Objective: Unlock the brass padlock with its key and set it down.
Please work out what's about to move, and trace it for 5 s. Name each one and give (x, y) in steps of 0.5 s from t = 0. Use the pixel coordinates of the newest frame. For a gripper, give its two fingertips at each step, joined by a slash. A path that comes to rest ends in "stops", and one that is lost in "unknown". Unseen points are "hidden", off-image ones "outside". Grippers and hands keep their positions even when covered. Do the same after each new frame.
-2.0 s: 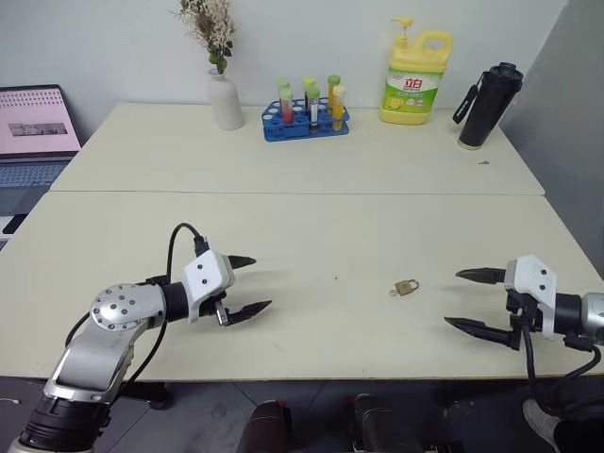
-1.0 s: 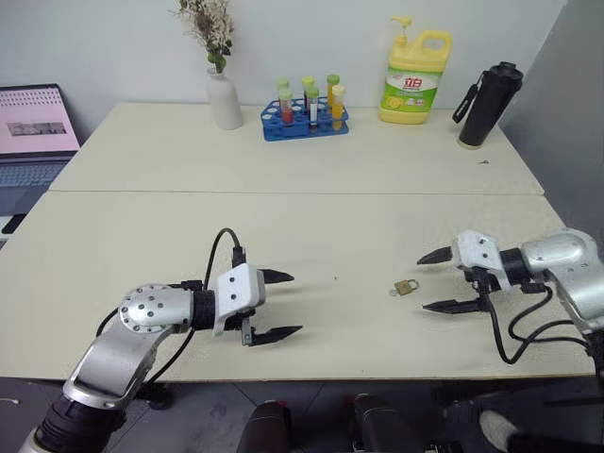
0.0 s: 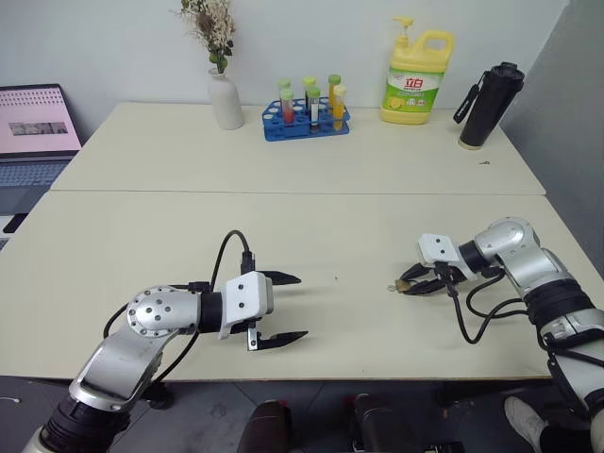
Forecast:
brass padlock: (406, 284) (399, 260) (385, 238) (370, 215) (365, 214) stops
small silver key: (393, 288) (385, 262) (370, 238) (354, 214) (348, 215) stops
left gripper: (302, 280)/(309, 332) (297, 257)/(311, 302) (308, 231)/(326, 271) (330, 201)/(349, 238) (341, 202)/(353, 224) (350, 213)/(351, 215) (349, 214)/(350, 216) (345, 216)/(346, 219) (346, 215)/(346, 218) (345, 211)/(348, 218) (341, 193)/(355, 217)
right gripper: (400, 278)/(403, 293) (393, 254)/(394, 268) (382, 230)/(379, 246) (369, 205)/(365, 222) (363, 203)/(361, 222) stops

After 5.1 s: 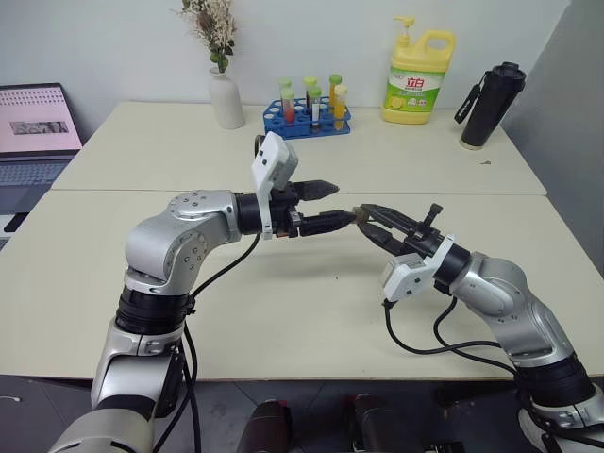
brass padlock: (362, 215) (362, 215) (362, 215) (363, 219) (366, 225) (367, 234) (367, 242) (367, 249) (367, 254) (367, 257) (344, 269)
left gripper: (340, 189)/(357, 217) (344, 195)/(363, 219) (355, 209)/(363, 217) (358, 215)/(363, 220) (359, 221)/(363, 226) (360, 230)/(362, 237) (360, 237)/(362, 245) (360, 244)/(362, 253) (361, 247)/(364, 257) (361, 248)/(364, 258) (339, 262)/(343, 269)
right gripper: (361, 205)/(358, 224) (361, 205)/(358, 225) (359, 206)/(356, 225) (365, 218)/(363, 233) (375, 239)/(374, 248) (376, 242)/(376, 245) (377, 241)/(377, 245) (377, 241)/(377, 245) (373, 253)/(373, 257) (372, 260)/(371, 263) (387, 277)/(386, 299)

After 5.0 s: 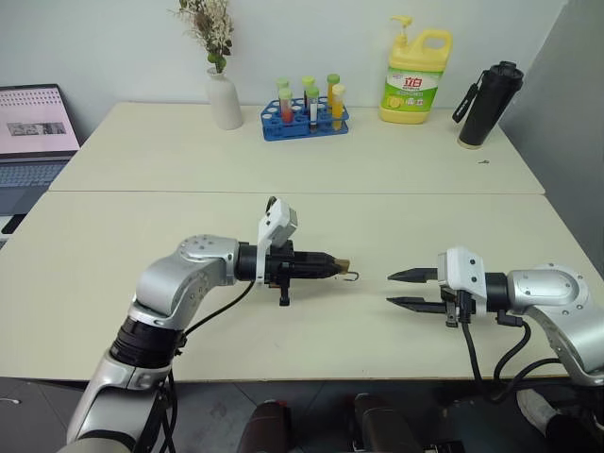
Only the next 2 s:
brass padlock: (344, 269) (341, 285) (337, 282) stops
left gripper: (339, 262)/(343, 269) (336, 280)/(341, 285) (320, 261)/(329, 276) (302, 239)/(318, 265) (287, 235)/(305, 270)
right gripper: (387, 277)/(386, 299) (377, 270)/(372, 321) (379, 267)/(374, 317) (382, 266)/(376, 315) (386, 261)/(378, 310)

